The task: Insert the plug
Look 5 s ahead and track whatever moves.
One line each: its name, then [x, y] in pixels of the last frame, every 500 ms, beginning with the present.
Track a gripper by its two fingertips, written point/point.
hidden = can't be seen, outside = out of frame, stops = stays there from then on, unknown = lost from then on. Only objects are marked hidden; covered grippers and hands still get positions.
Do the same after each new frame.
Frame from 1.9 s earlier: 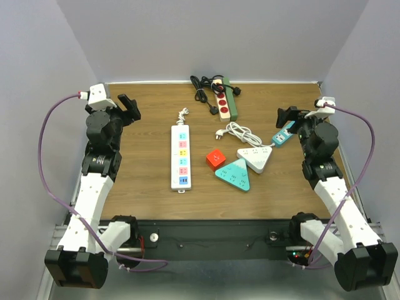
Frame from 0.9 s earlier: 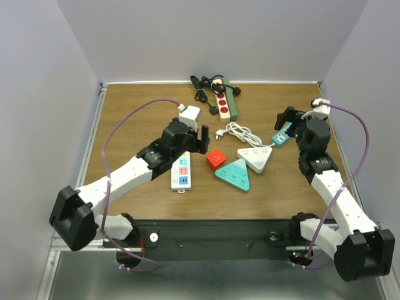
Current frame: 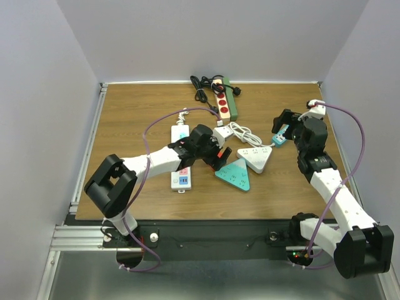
red cube adapter: [216, 159] [216, 159] [217, 154] [225, 132] [231, 128] [239, 126] [240, 124] [238, 124] [238, 113] [238, 100] [237, 103]
robot's left gripper: [214, 150]/[226, 163] [213, 155]/[222, 165] [212, 154]/[221, 164] [220, 124]/[230, 138] [226, 120]/[235, 135] [234, 118]/[242, 134] [235, 113]/[242, 130] [233, 118]/[239, 135] [231, 119]/[237, 136] [209, 131]/[221, 144] [171, 139]/[189, 137]
robot's right gripper: [276, 117]/[297, 122] [274, 117]/[295, 121] [259, 108]/[275, 112] [242, 106]/[249, 113] [239, 110]/[241, 121] [235, 118]/[235, 132] [237, 119]/[233, 132] [235, 122]/[232, 131] [233, 122]/[231, 130] [236, 99]/[237, 102] [234, 104]/[237, 105]

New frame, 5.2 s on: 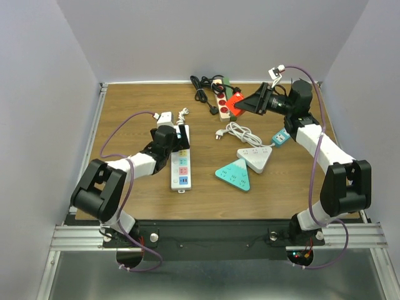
red cube adapter: [237, 104] [237, 109] [236, 118] [232, 136] [238, 133] [241, 136] [240, 135] [239, 137] [228, 141] [211, 143] [201, 144]
long white power strip: [181, 158] [184, 157] [206, 159] [207, 159] [207, 159] [207, 159] [206, 159] [202, 160] [197, 159] [190, 158] [188, 157]
robot's left gripper: [169, 141]/[187, 139] [177, 139]/[194, 139] [196, 140]/[211, 145] [194, 133]/[210, 139] [197, 166]/[217, 169] [203, 176]/[223, 179] [196, 180]/[216, 182] [191, 187]/[211, 189] [174, 188]/[195, 187] [170, 184]/[190, 181] [150, 162]/[168, 154]
robot's right gripper: [234, 105]/[237, 106] [234, 110]/[238, 110] [232, 119]/[237, 119] [227, 138]/[234, 135] [231, 135]/[241, 133] [235, 137]/[244, 135] [235, 137]/[244, 135] [233, 139]/[242, 137] [223, 148]/[231, 145] [206, 145]/[214, 139] [197, 148]/[203, 141]

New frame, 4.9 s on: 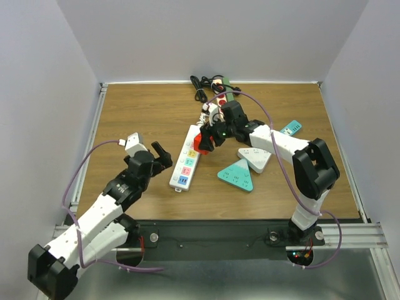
red cube adapter: [202, 144] [195, 147] [192, 148] [191, 147] [191, 147] [190, 148] [191, 149] [192, 150] stops
robot's left gripper: [151, 163]/[170, 155] [150, 157]/[168, 150] [149, 159]/[167, 153] [148, 159]/[166, 153] [148, 159]/[166, 153] [149, 159]/[166, 153] [152, 158]/[170, 152] [167, 142]/[183, 139] [181, 145]/[196, 144] [188, 146]/[196, 146] [186, 150]/[192, 149]
robot's right gripper: [197, 148]/[204, 140] [190, 154]/[196, 144] [187, 152]/[192, 142] [187, 152]/[192, 142] [186, 153]/[191, 143] [187, 154]/[192, 143] [189, 156]/[194, 145] [191, 157]/[197, 147] [192, 158]/[198, 148] [192, 159]/[199, 149] [190, 163]/[198, 154]

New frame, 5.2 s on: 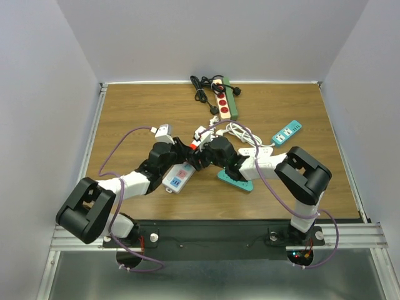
red cube adapter: [194, 151] [192, 149] [188, 145] [190, 144] [196, 147] [193, 145] [189, 141] [188, 137] stops
long white power strip: [189, 159] [188, 157] [185, 153] [187, 151] [192, 153] [190, 152] [186, 149] stops
robot's left gripper: [186, 151]/[192, 150] [180, 151]/[190, 149] [161, 157]/[178, 153] [158, 158]/[175, 154] [164, 151]/[180, 147] [167, 161]/[183, 157] [168, 160]/[184, 156] [173, 161]/[189, 158] [186, 146]/[203, 149] [231, 153]/[240, 163] [237, 163]/[243, 172]
robot's right gripper: [189, 164]/[198, 155] [188, 162]/[197, 154] [183, 149]/[193, 142] [188, 149]/[198, 142] [203, 157]/[219, 149] [205, 158]/[221, 151] [198, 145]/[214, 140] [201, 140]/[217, 135] [218, 122]/[237, 118] [238, 120]/[256, 118] [239, 124]/[257, 122]

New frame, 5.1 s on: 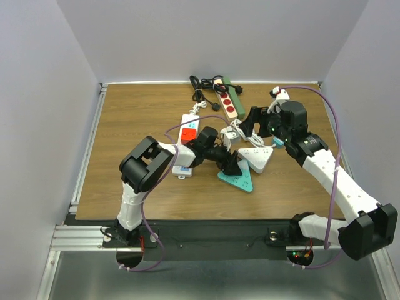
teal triangular adapter: [238, 175] [242, 175] [233, 147] [220, 114] [210, 106] [216, 106] [225, 108] [228, 108] [228, 113] [225, 120] [222, 130]
robot's left gripper: [237, 165]/[242, 174] [242, 170]/[243, 174] [225, 122]/[229, 125] [206, 108]/[210, 108] [194, 102]/[198, 101] [201, 101]/[204, 100] [209, 102]/[212, 101] [213, 103]/[215, 102] [214, 107]/[215, 106] [206, 126]/[211, 124] [171, 127]/[180, 125]
robot's right gripper: [239, 124]/[257, 122] [240, 121]/[258, 119] [237, 92]/[255, 91] [233, 88]/[245, 88] [230, 107]/[235, 108] [230, 108]/[232, 109] [226, 110]/[228, 109] [227, 113]/[227, 105] [228, 113]/[228, 111] [231, 110]/[231, 109] [222, 121]/[222, 121]

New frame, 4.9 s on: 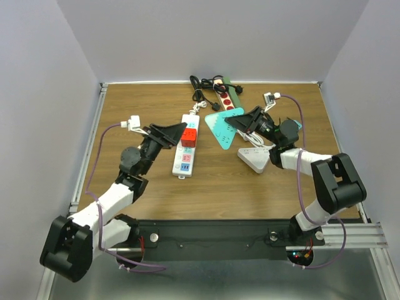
teal triangular adapter: [224, 126] [215, 144] [206, 155] [201, 157] [199, 155] [199, 155] [199, 155] [198, 155] [198, 156] [198, 155] [198, 152]
robot's left gripper: [178, 125]/[186, 123] [174, 146]/[185, 144] [173, 156]/[183, 153] [174, 158]/[184, 155] [174, 158]/[184, 155] [174, 159]/[184, 155] [174, 160]/[184, 156] [174, 161]/[185, 157] [176, 160]/[185, 156] [180, 156]/[186, 154] [179, 152]/[184, 150]
robot's right gripper: [225, 117]/[225, 117] [216, 137]/[216, 138] [202, 153]/[203, 155] [198, 150]/[199, 152] [197, 150]/[198, 152] [197, 148]/[197, 151] [197, 148]/[197, 150] [197, 148]/[197, 150] [197, 150]/[198, 152] [197, 149]/[198, 151] [197, 146]/[198, 148]

